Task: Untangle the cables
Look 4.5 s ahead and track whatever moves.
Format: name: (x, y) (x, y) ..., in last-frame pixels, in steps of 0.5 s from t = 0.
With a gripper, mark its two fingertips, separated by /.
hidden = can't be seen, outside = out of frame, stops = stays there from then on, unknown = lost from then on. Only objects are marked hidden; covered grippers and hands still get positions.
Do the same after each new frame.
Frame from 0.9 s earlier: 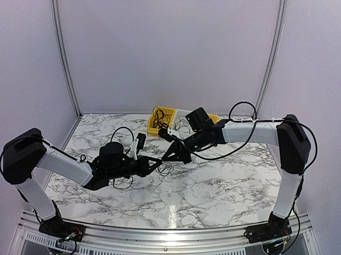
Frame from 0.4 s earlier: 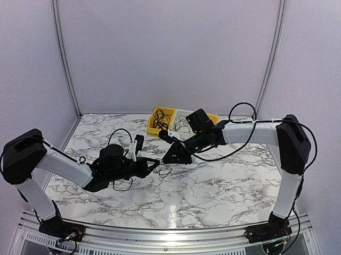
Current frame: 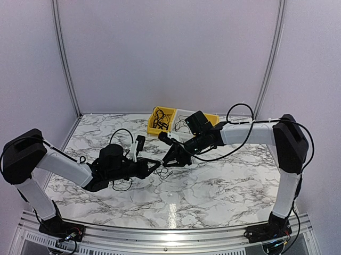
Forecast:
thin black cable: (163, 172) (165, 172) (163, 168) (155, 153) (163, 137) (173, 123) (178, 116) (181, 119) (184, 124) (184, 124)
robot's left gripper: (160, 164)/(160, 164) (162, 165)/(162, 165) (157, 159)/(160, 159) (154, 157)/(157, 157) (146, 165)/(150, 165) (136, 163)/(142, 163) (126, 156)/(134, 156) (120, 154)/(129, 154) (119, 151)/(129, 150) (116, 133)/(131, 133)
robot's right gripper: (164, 165)/(164, 160) (163, 163)/(163, 163) (164, 160)/(164, 160) (163, 144)/(163, 144) (168, 120)/(168, 120) (178, 103)/(178, 103) (183, 100)/(183, 99) (183, 111)/(188, 106) (194, 98)/(202, 91) (224, 111)/(234, 103)

